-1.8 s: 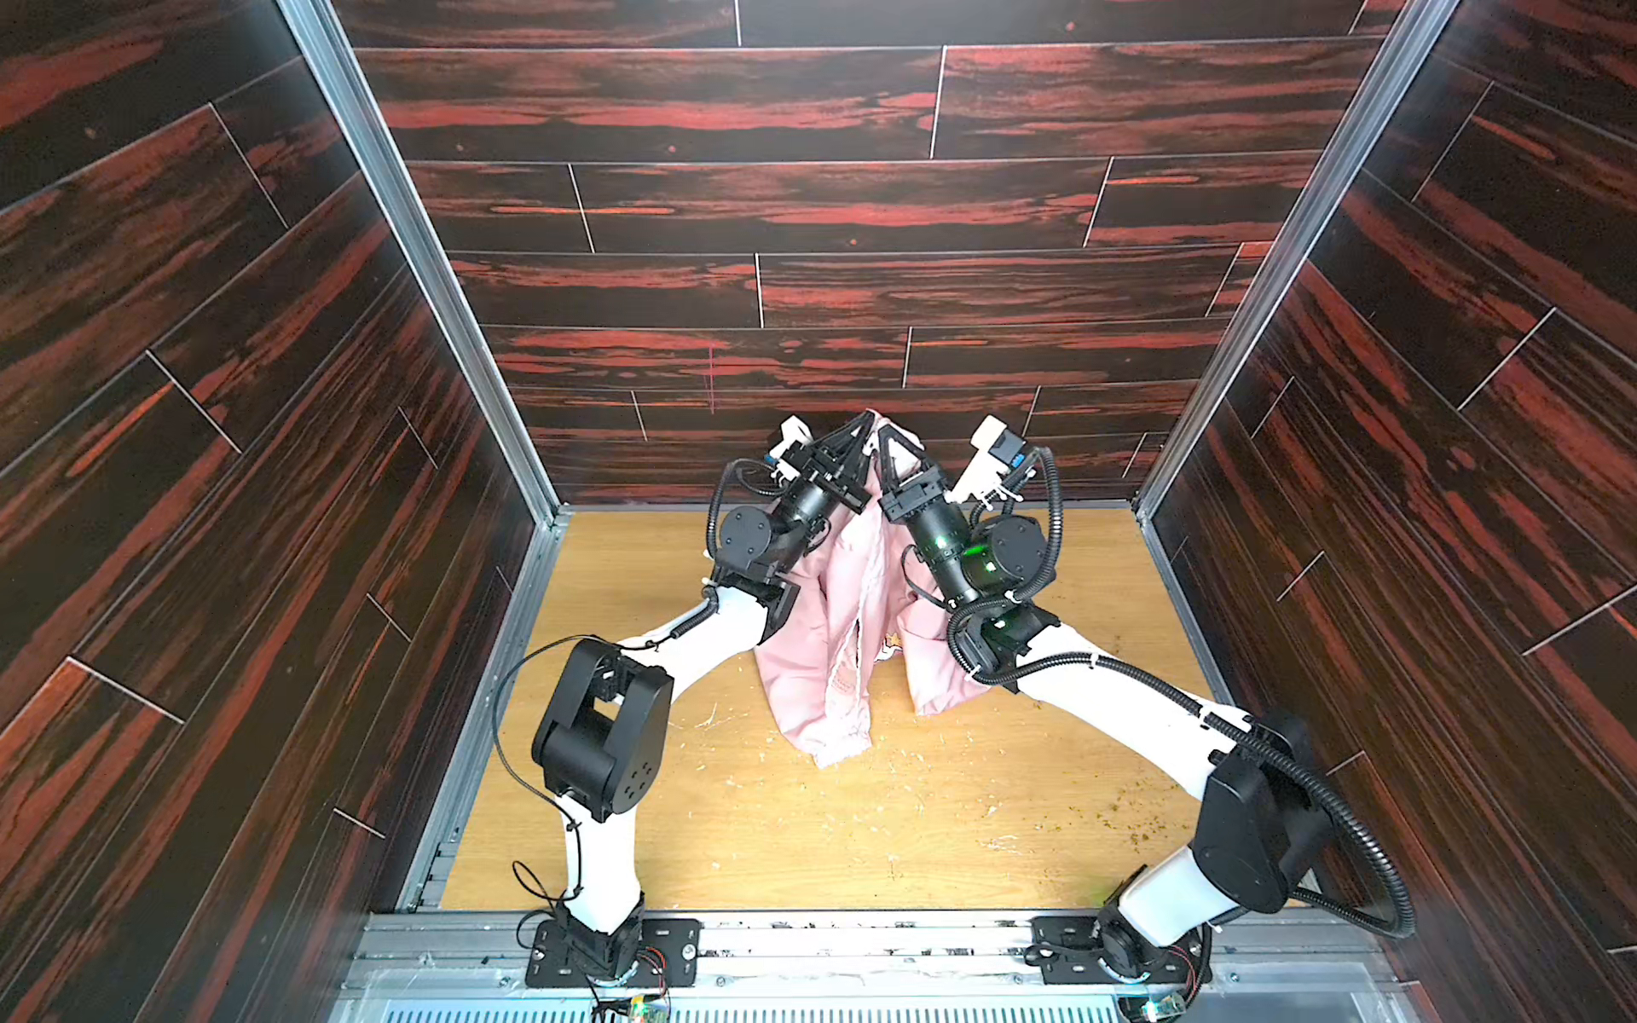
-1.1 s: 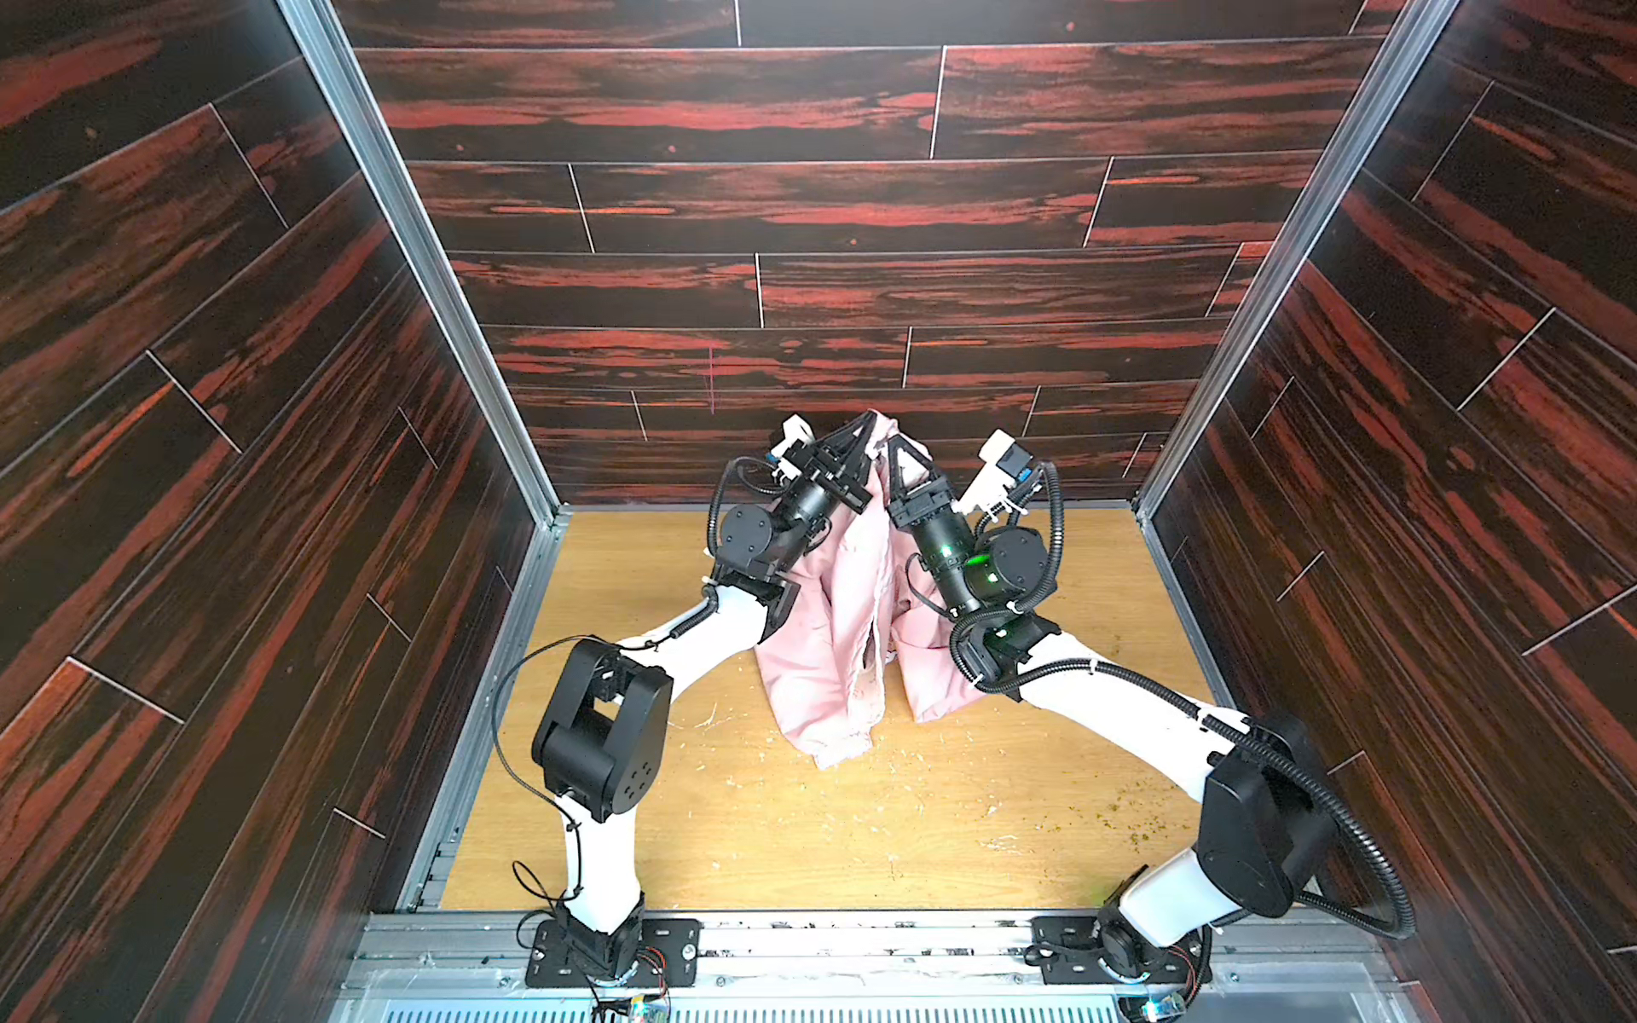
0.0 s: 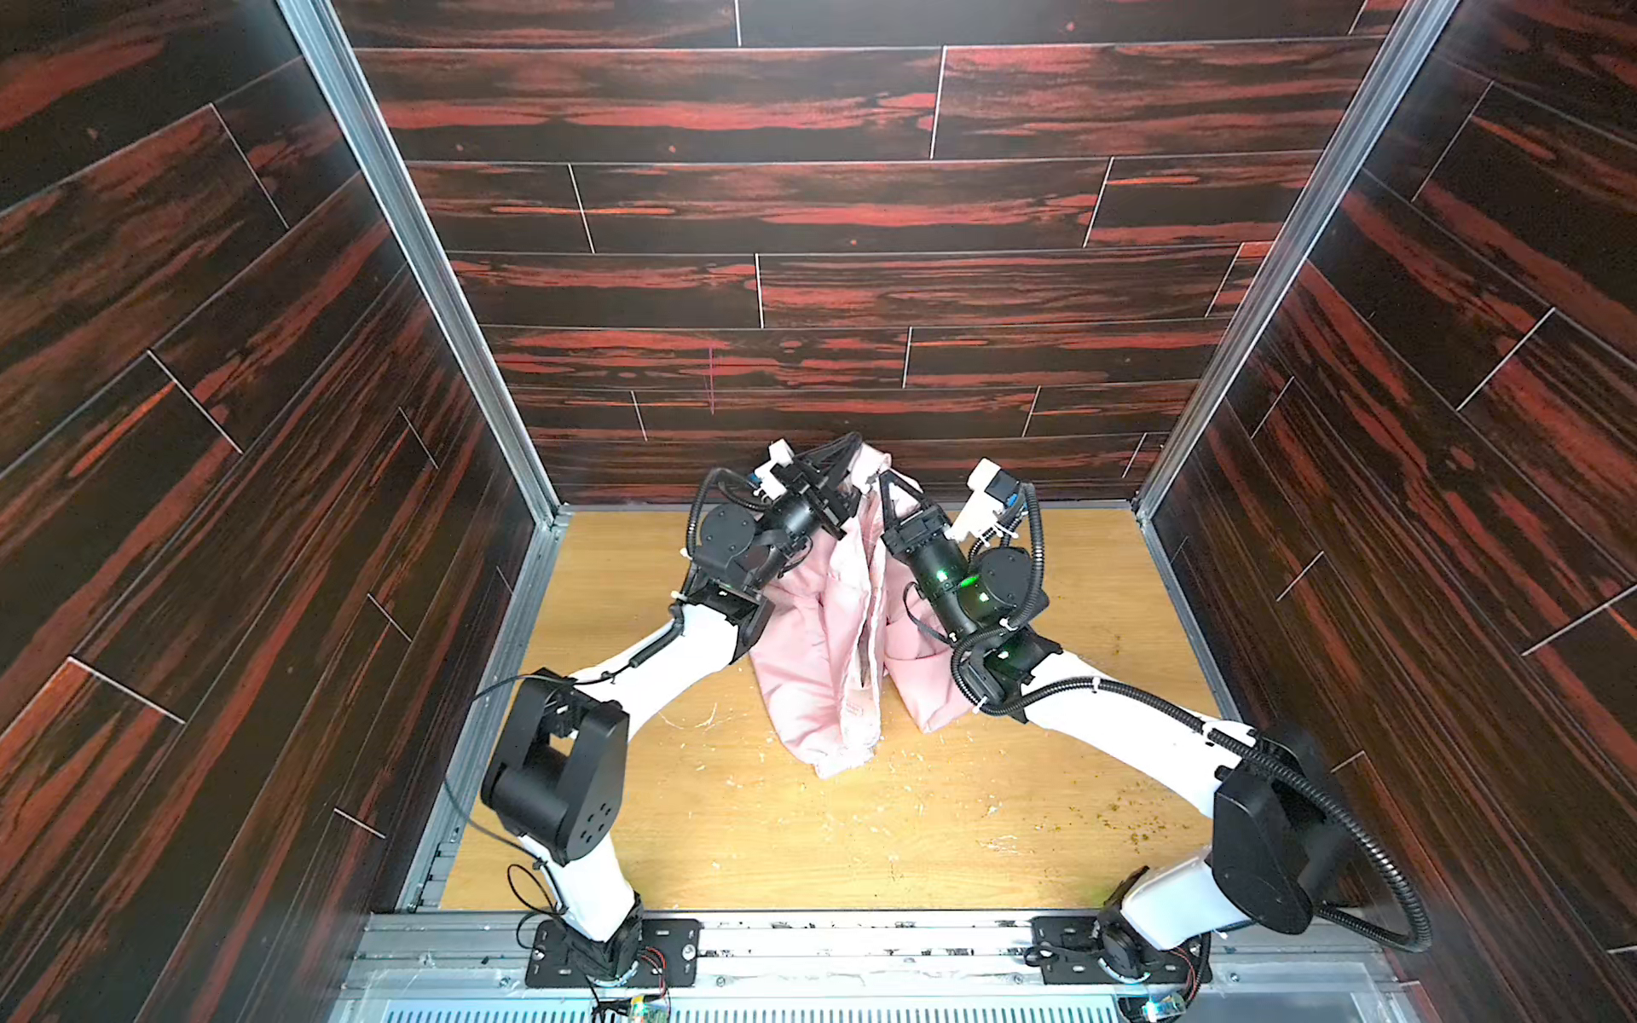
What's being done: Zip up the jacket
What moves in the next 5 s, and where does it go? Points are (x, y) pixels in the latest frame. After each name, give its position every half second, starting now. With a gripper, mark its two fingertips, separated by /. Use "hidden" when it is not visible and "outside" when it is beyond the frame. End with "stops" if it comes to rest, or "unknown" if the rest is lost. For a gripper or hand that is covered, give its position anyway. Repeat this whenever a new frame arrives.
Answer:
robot's left gripper: (871, 452)/(862, 437) (873, 491)/(867, 473) (872, 485)/(871, 484) (873, 486)/(872, 485) (873, 481)/(873, 480) (872, 478)/(872, 476) (882, 482)/(881, 480) (893, 480)/(892, 479) (888, 463)/(888, 461) stops

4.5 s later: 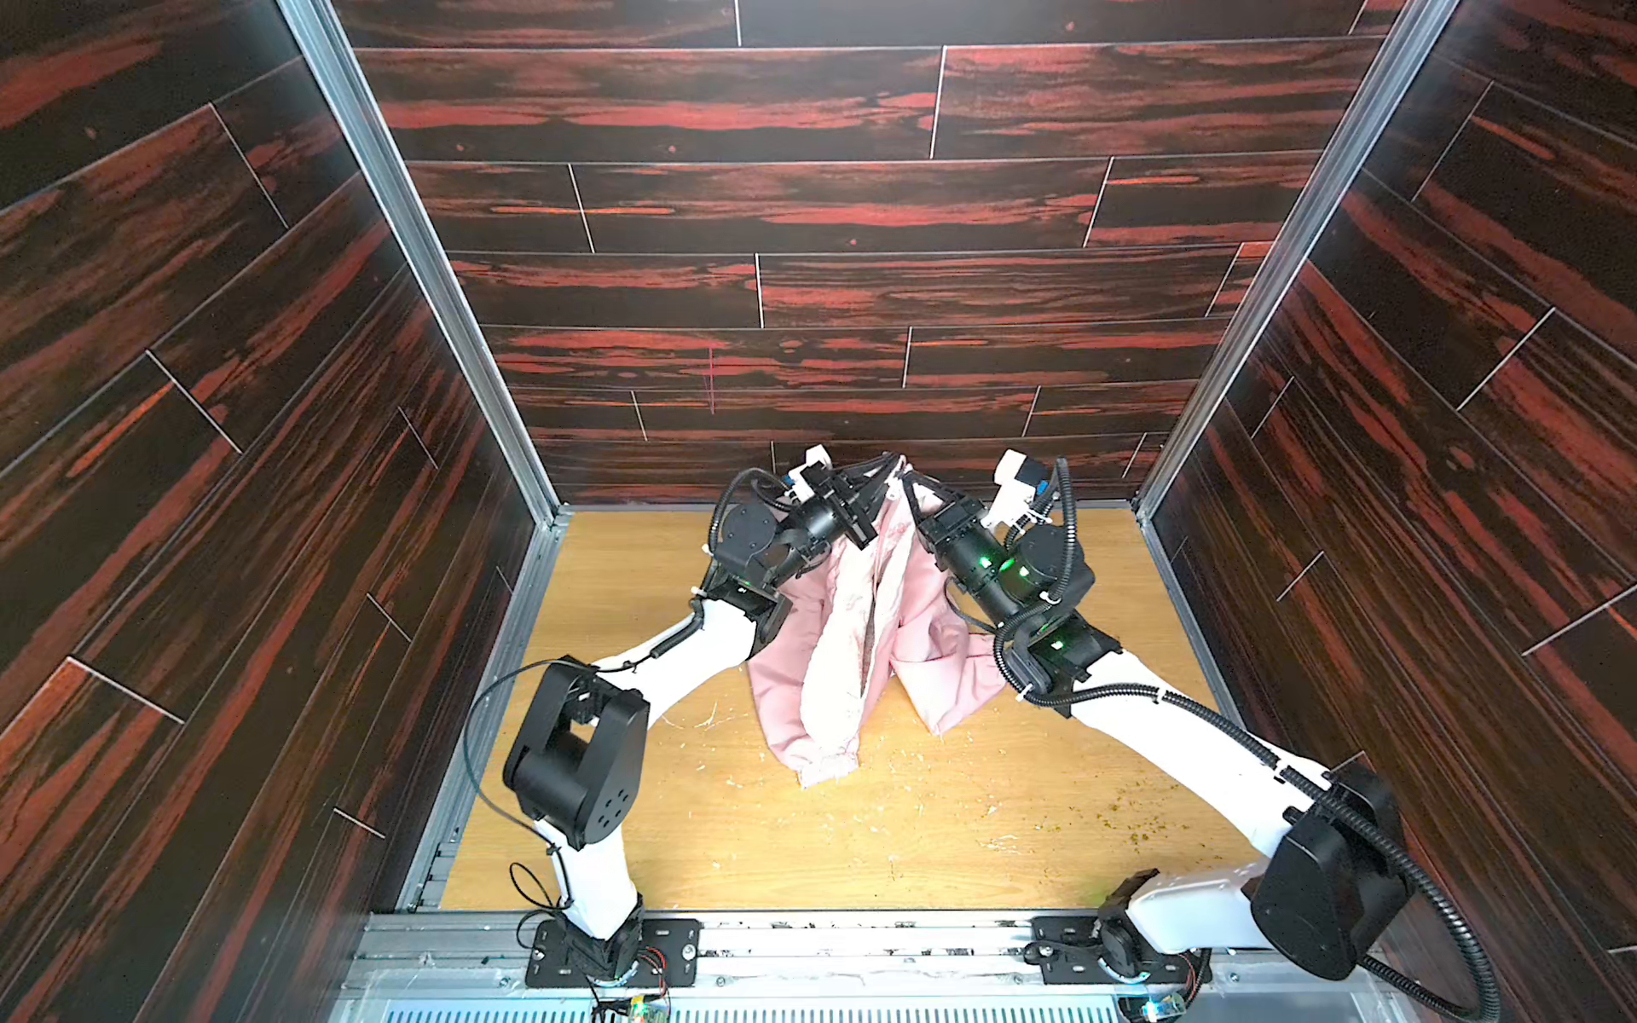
robot's left gripper: (900, 458)/(899, 457) (892, 453)/(891, 452) (878, 470)/(878, 469) (865, 528)/(864, 527) (857, 581)/(857, 580) (865, 597)/(865, 596) (895, 569)/(895, 568) (839, 682)/(840, 681) (822, 704)/(822, 701) (822, 734)/(824, 719) (828, 747)/(829, 726)
robot's right gripper: (911, 483)/(911, 483) (898, 482)/(898, 482) (855, 607)/(864, 614) (928, 588)/(939, 594) (938, 644)/(956, 664) (933, 679)/(953, 704) (977, 584)/(994, 609) (933, 676)/(957, 691) (888, 703)/(914, 713) stops

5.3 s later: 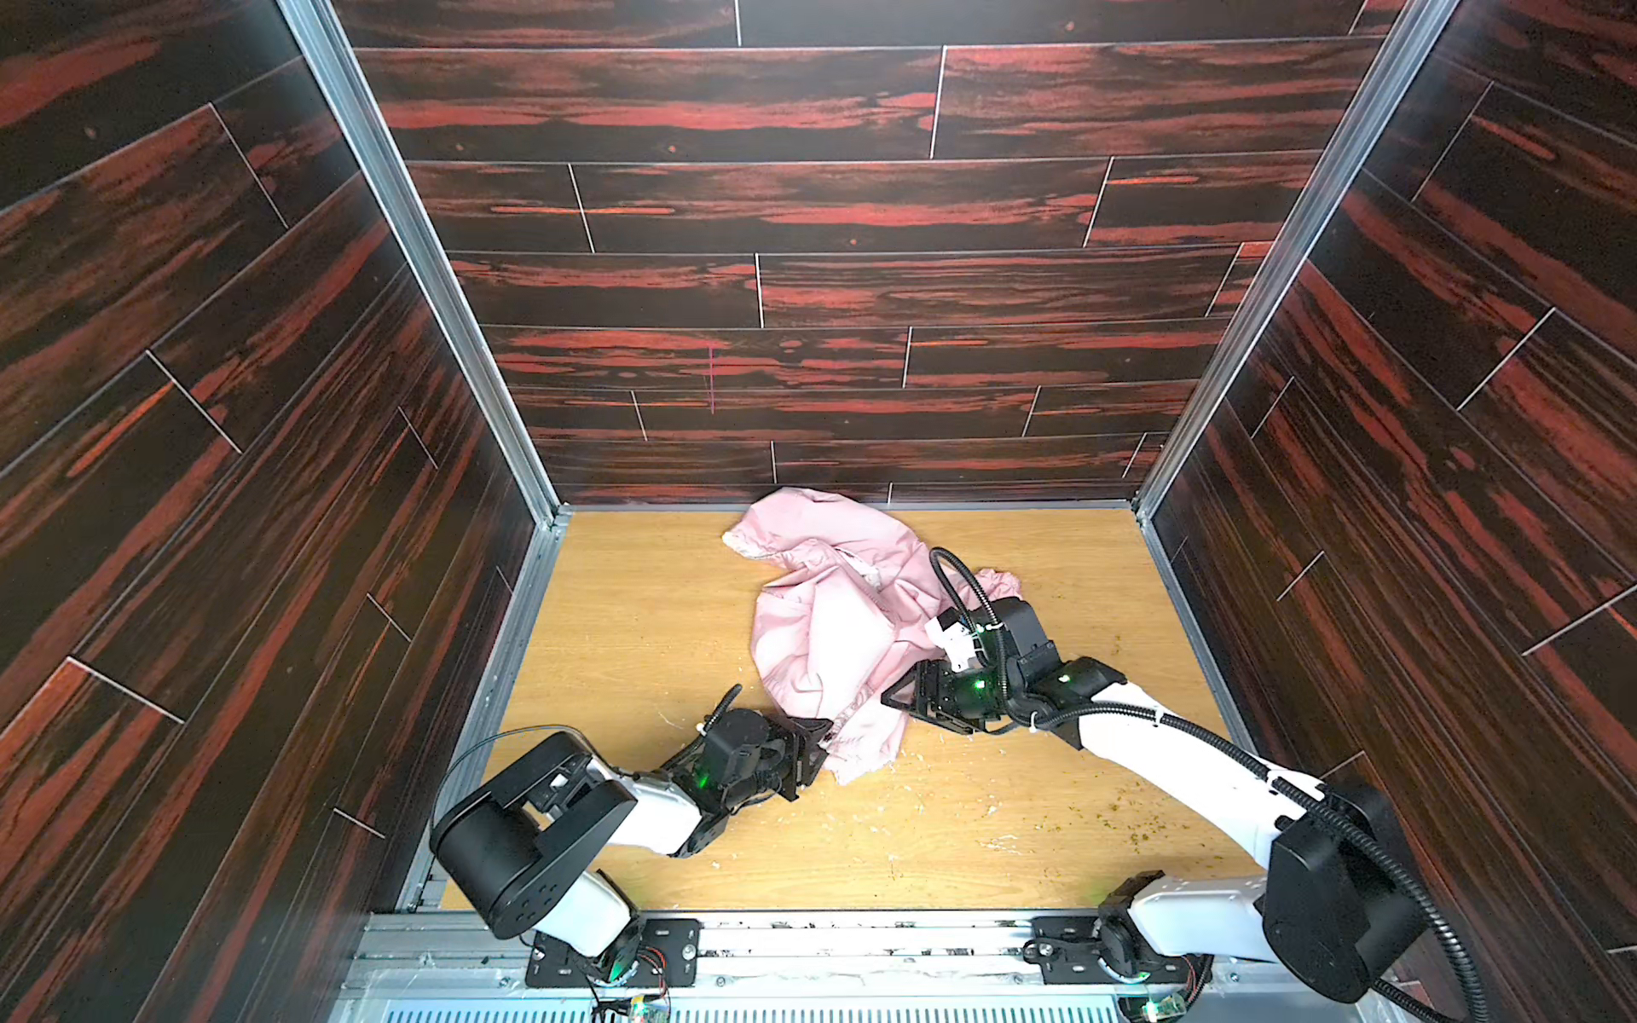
robot's left gripper: (830, 744)/(832, 725) (837, 724)/(837, 717) (845, 691)/(845, 685) (846, 641)/(846, 636) (875, 633)/(875, 628) (878, 632)/(877, 627) (878, 631)/(877, 626) (879, 632)/(878, 627) (882, 632)/(882, 627) (883, 631)/(882, 626) (883, 647)/(882, 627)
robot's right gripper: (884, 696)/(909, 706) (885, 697)/(911, 707) (887, 637)/(907, 647) (895, 612)/(899, 620) (885, 627)/(887, 637) stops

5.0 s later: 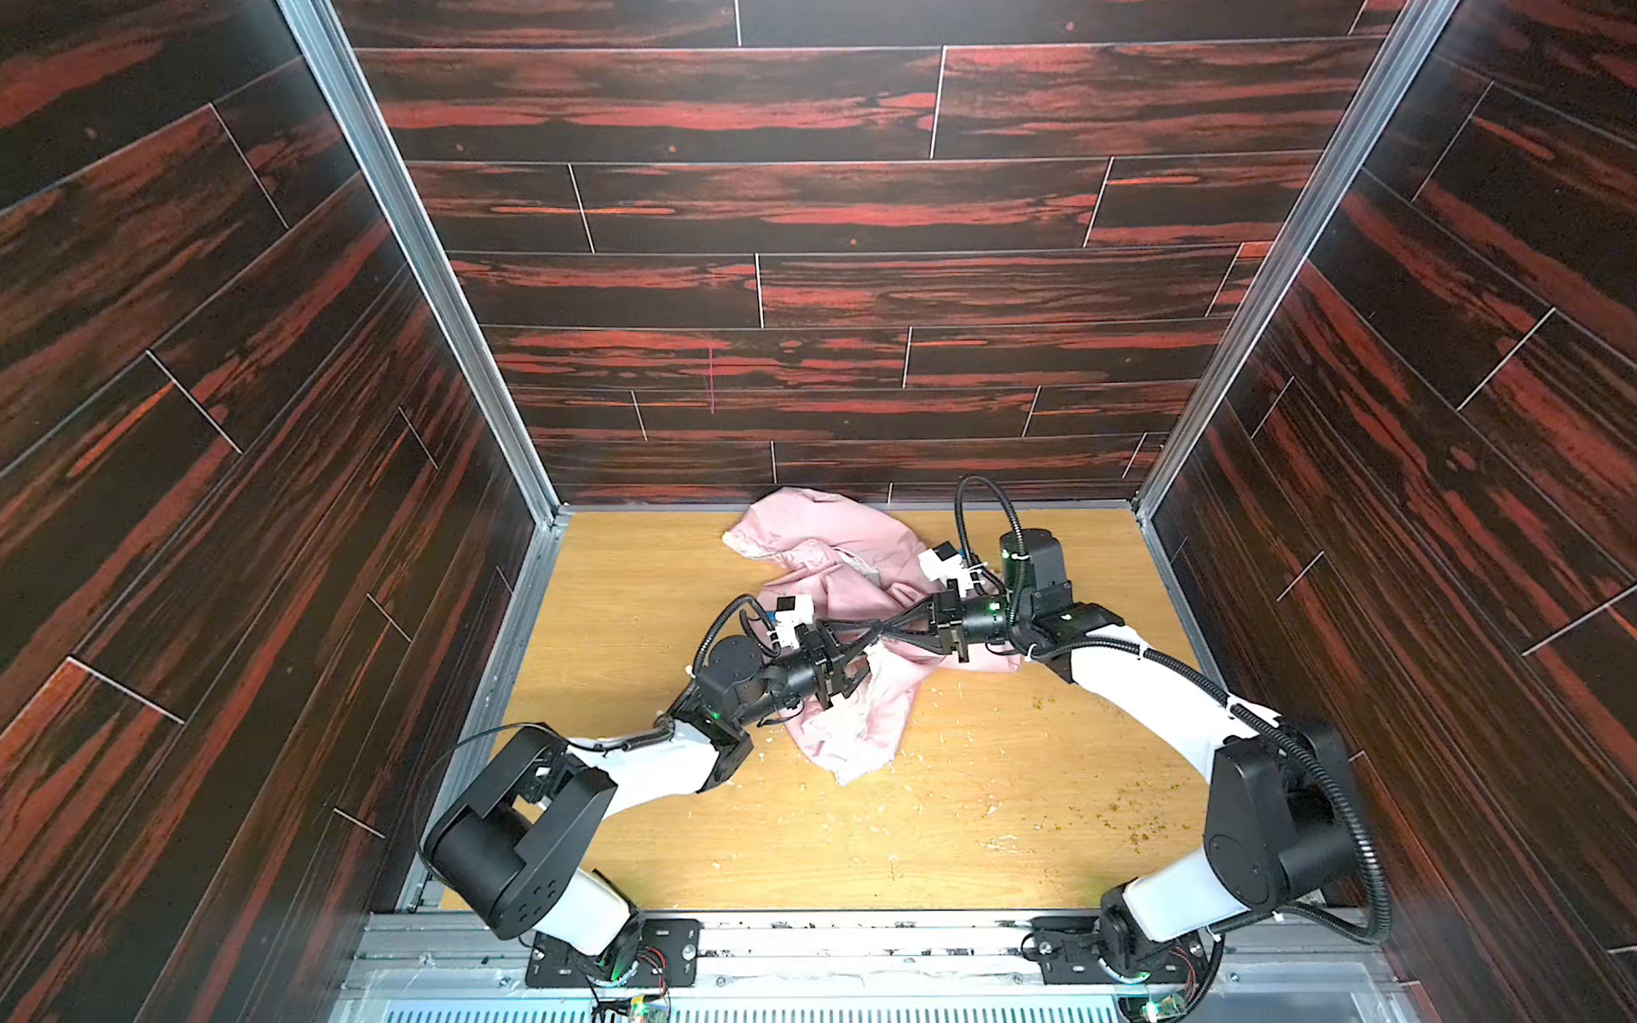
pink jacket: (859, 621) (859, 621) (859, 621) (859, 621) (861, 621) (867, 611) (867, 586) (887, 595) (900, 609) stops
robot's left gripper: (883, 647)/(882, 627) (885, 675)/(892, 656) (883, 673)/(883, 673) (858, 690)/(865, 673) (863, 675)/(863, 674) (733, 599)/(733, 598) (690, 502)/(691, 501) (631, 571)/(677, 526) (575, 672)/(636, 642) (585, 675)/(644, 655) (579, 662)/(639, 641)
robot's right gripper: (883, 628)/(883, 628) (883, 629)/(883, 629) (884, 635)/(884, 635) (882, 638)/(882, 638) (879, 640)/(879, 640) (981, 530)/(981, 530) (1060, 499)/(1060, 499) (1083, 522)/(1115, 556) (1103, 628)/(1166, 651) (1073, 635)/(1135, 649) (1080, 629)/(1143, 645)

